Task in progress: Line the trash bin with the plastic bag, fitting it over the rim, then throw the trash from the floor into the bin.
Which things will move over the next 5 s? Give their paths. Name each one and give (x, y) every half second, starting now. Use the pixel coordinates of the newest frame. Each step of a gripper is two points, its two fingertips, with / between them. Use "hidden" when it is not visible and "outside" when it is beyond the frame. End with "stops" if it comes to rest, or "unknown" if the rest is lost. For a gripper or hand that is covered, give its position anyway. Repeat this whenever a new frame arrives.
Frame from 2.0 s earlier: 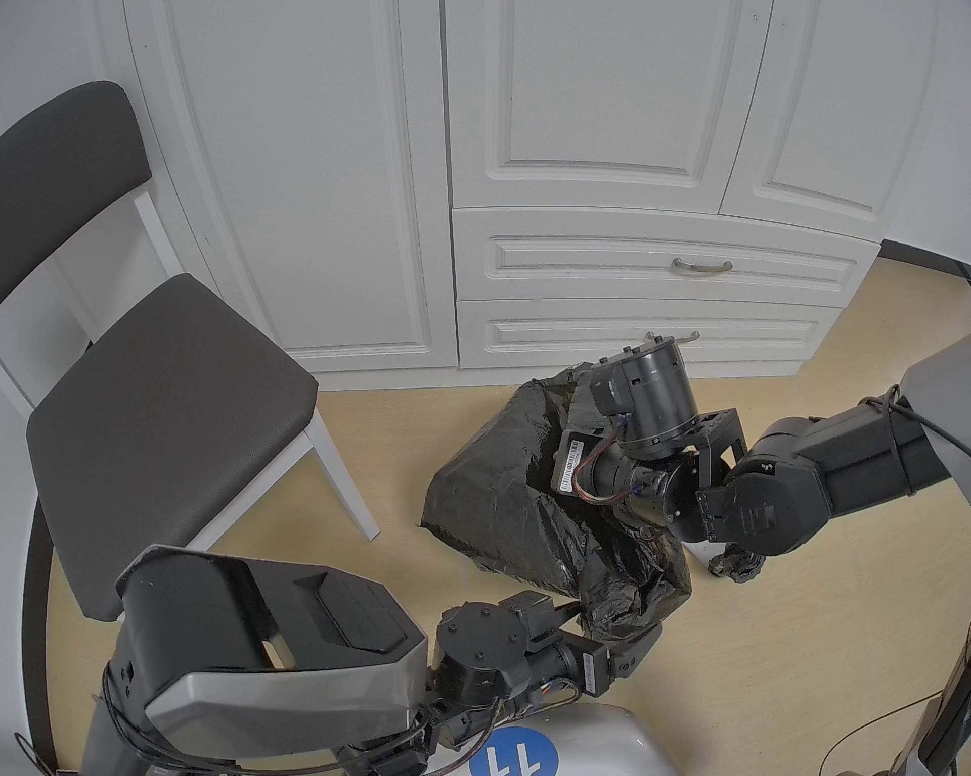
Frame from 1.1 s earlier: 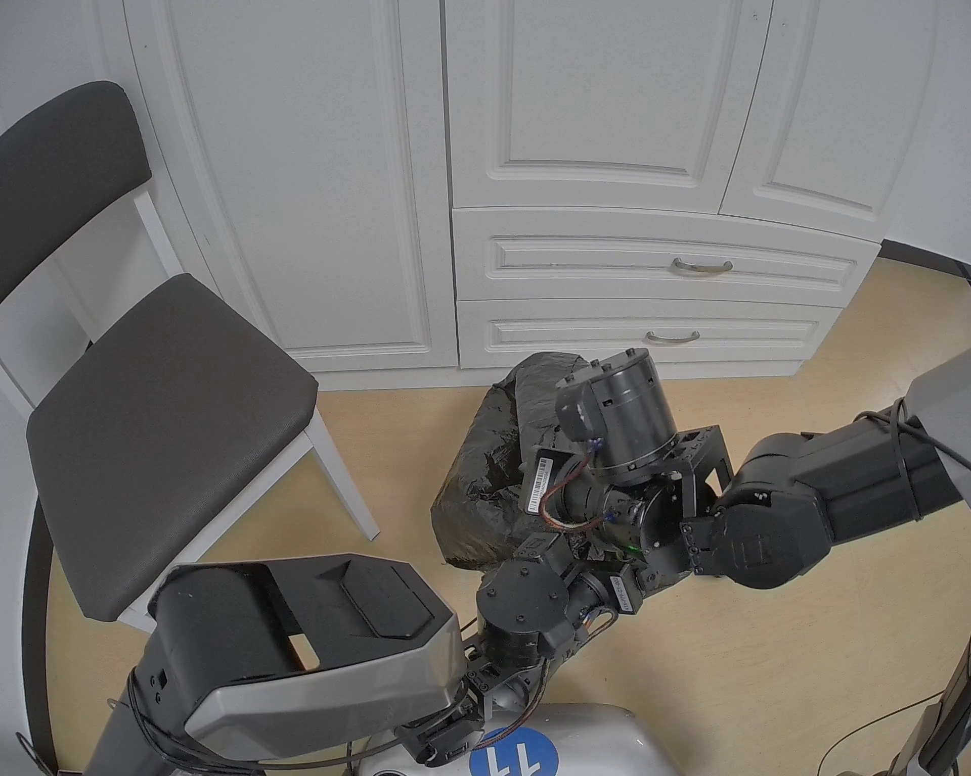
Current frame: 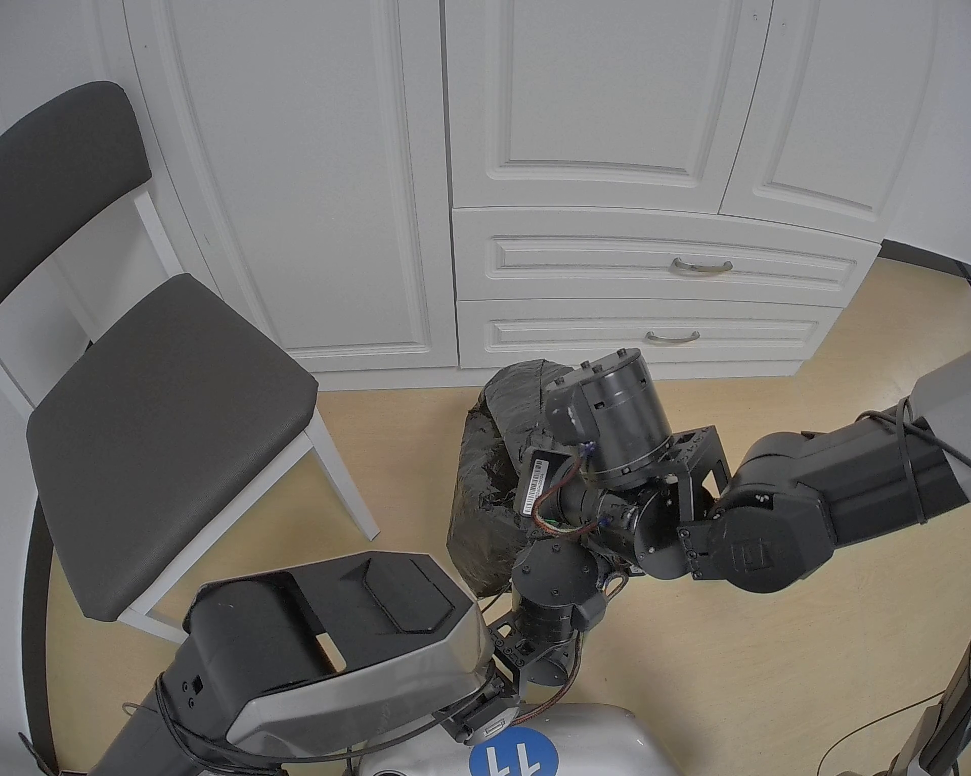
black plastic bag: (540, 479) (543, 488) (546, 498) (553, 496) (553, 478) (561, 494) (601, 488) (649, 475) (605, 514) (570, 537) (564, 527)
robot's left gripper: (608, 497)/(613, 497) (604, 508)/(609, 508) (612, 529)/(617, 530) (610, 518)/(616, 519) (609, 513)/(615, 515) (608, 511)/(614, 512) (654, 498)/(659, 500) (669, 500)/(673, 504) (560, 565)/(563, 567) (497, 599)/(500, 601) (489, 572)/(492, 574)
robot's right gripper: (550, 473)/(555, 474) (558, 440)/(651, 451) (639, 397)/(730, 405) (619, 443)/(714, 433) (614, 499)/(710, 467) (706, 465)/(786, 425) (781, 414)/(846, 390) (804, 384)/(862, 372) (805, 387)/(863, 374) (786, 386)/(845, 376) (784, 382)/(787, 382)

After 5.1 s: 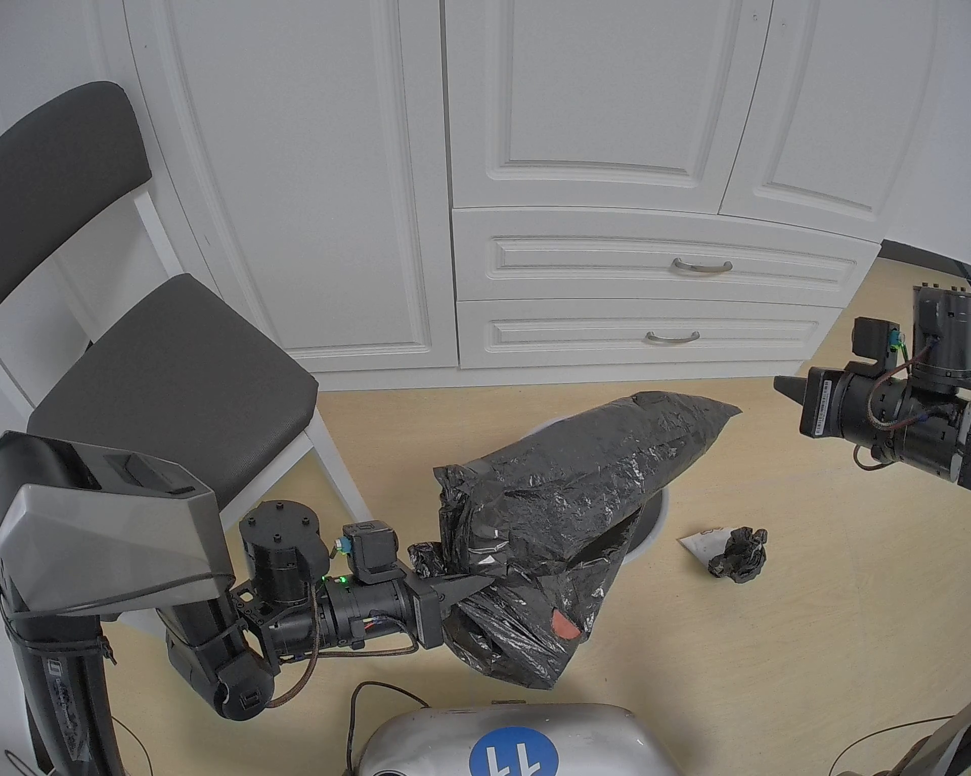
black plastic bag: (564, 524) (545, 534) (526, 543) (518, 542) (526, 525) (534, 508) (561, 487) (600, 462) (630, 444) (608, 446) (593, 450)
robot's left gripper: (487, 573)/(490, 575) (481, 572)/(484, 574) (477, 567)/(481, 569) (482, 572)/(486, 574) (485, 576)/(488, 578) (496, 552)/(499, 553) (542, 486)/(546, 485) (618, 415)/(623, 414) (632, 428)/(636, 427) (597, 423)/(602, 422) (586, 425)/(590, 423)
robot's right gripper: (777, 382)/(780, 382) (727, 391)/(730, 392) (644, 426)/(647, 427) (577, 498)/(579, 499) (572, 516)/(575, 517) (607, 488)/(610, 489) (648, 452)/(651, 453) (714, 433)/(717, 434) (711, 424)/(714, 425) (661, 412)/(663, 414) (637, 449)/(639, 450)

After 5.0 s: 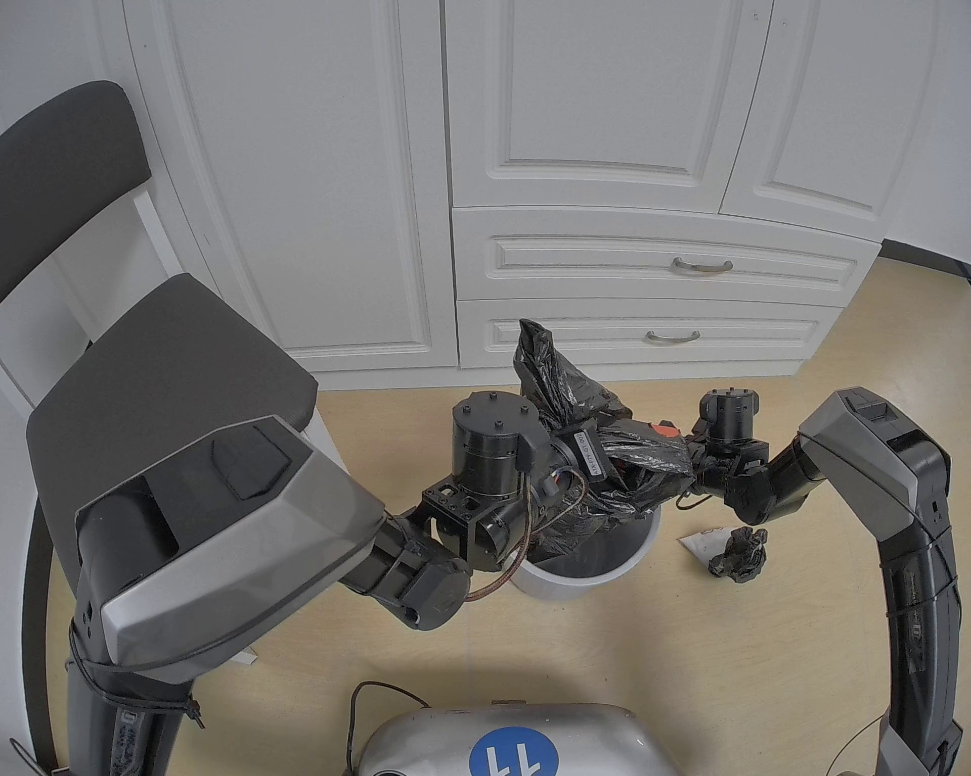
black plastic bag: (593, 450) (597, 469) (601, 487) (583, 511) (573, 510) (573, 509) (567, 510) (563, 509) (560, 508) (562, 504) (565, 500)
robot's left gripper: (586, 425)/(590, 423) (586, 433)/(590, 432) (626, 446)/(630, 446) (572, 497)/(576, 496) (560, 497)/(574, 496) (526, 490)/(600, 494) (472, 458)/(560, 455) (410, 491)/(504, 497) (392, 484)/(491, 498) (390, 481)/(488, 493) (413, 495)/(506, 507)
robot's right gripper: (637, 449)/(639, 450) (645, 463)/(647, 464) (657, 426)/(659, 427) (659, 444)/(660, 445) (657, 448)/(658, 449) (683, 411)/(685, 413) (663, 457)/(666, 457) (624, 497)/(638, 488) (580, 511)/(644, 479) (596, 488)/(623, 481) (606, 470)/(609, 469)

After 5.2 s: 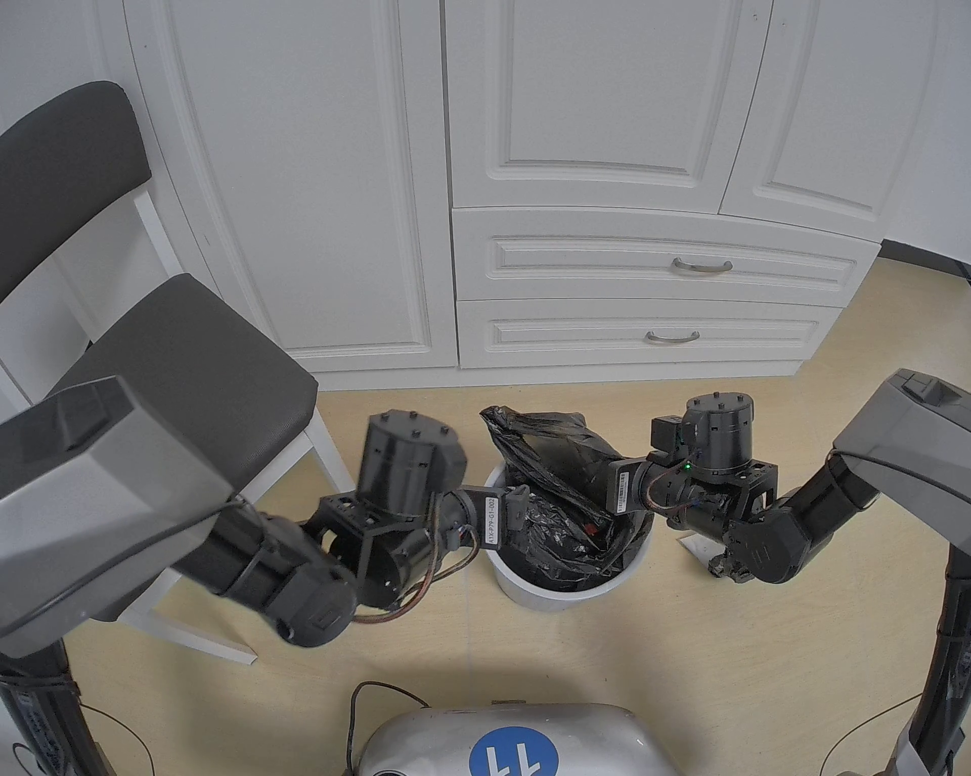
robot's left gripper: (434, 482)/(522, 491) (468, 456)/(548, 456) (477, 456)/(552, 450) (463, 486)/(543, 483) (460, 572)/(543, 582) (438, 578)/(525, 591) (487, 499)/(577, 505) (510, 488)/(590, 482) (536, 485)/(574, 480) (513, 495)/(517, 494) (481, 511)/(485, 511)
robot's right gripper: (606, 461)/(610, 461) (606, 451)/(610, 450) (604, 455)/(607, 454) (605, 456)/(609, 455) (615, 446)/(619, 445) (632, 424)/(636, 424) (625, 431)/(628, 430) (620, 433)/(623, 432) (619, 434)/(623, 433) (647, 433)/(650, 432) (676, 424)/(678, 424)

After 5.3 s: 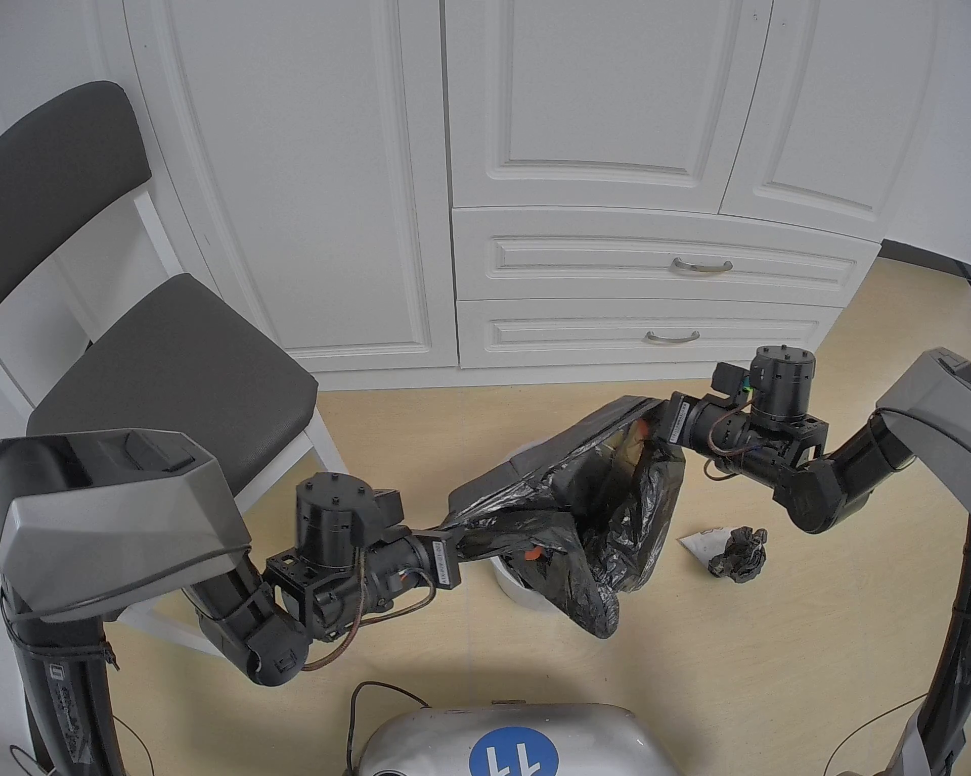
black plastic bag: (580, 509) (573, 516) (570, 522) (564, 520) (562, 519) (565, 515) (573, 518) (582, 524) (591, 530) (600, 536) (610, 541)
robot's left gripper: (455, 530)/(459, 530) (451, 566)/(454, 567) (458, 608)/(461, 609) (453, 591)/(456, 592) (449, 579)/(453, 581) (450, 578)/(453, 579) (477, 590)/(480, 591) (485, 598)/(489, 600) stops
robot's right gripper: (647, 401)/(649, 402) (607, 382)/(609, 384) (595, 383)/(623, 392) (633, 455)/(686, 450) (645, 504)/(689, 492) (653, 506)/(655, 506) (713, 512)/(715, 511) (709, 507)/(722, 500) (654, 517)/(693, 497) (649, 511)/(652, 511) (690, 529)/(692, 528)

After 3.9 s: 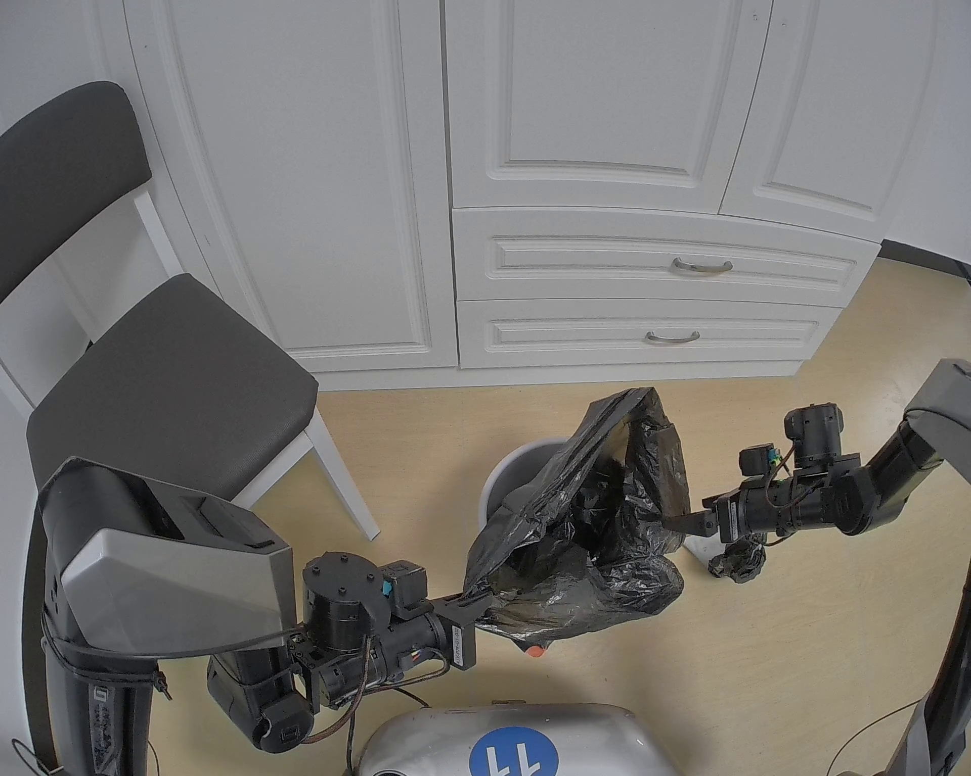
black plastic bag: (589, 529) (598, 534) (608, 540) (593, 549) (574, 561) (561, 576) (559, 571) (560, 568) (564, 565) (569, 548) (560, 518)
robot's left gripper: (484, 597)/(488, 599) (482, 595)/(485, 597) (483, 596)/(487, 598) (482, 609)/(485, 611) (449, 591)/(453, 592) (426, 596)/(429, 598) (394, 581)/(457, 610) (414, 563)/(489, 610) (425, 578)/(497, 613) (414, 541)/(487, 557) (388, 492)/(459, 493)
robot's right gripper: (665, 524)/(703, 504) (647, 507)/(650, 506) (684, 522)/(686, 521) (679, 549)/(681, 548) (663, 556)/(709, 521) (656, 539)/(705, 498) (639, 527)/(692, 493) (652, 498)/(707, 469) (649, 501)/(704, 473) (635, 461)/(694, 449) (616, 430)/(671, 433)

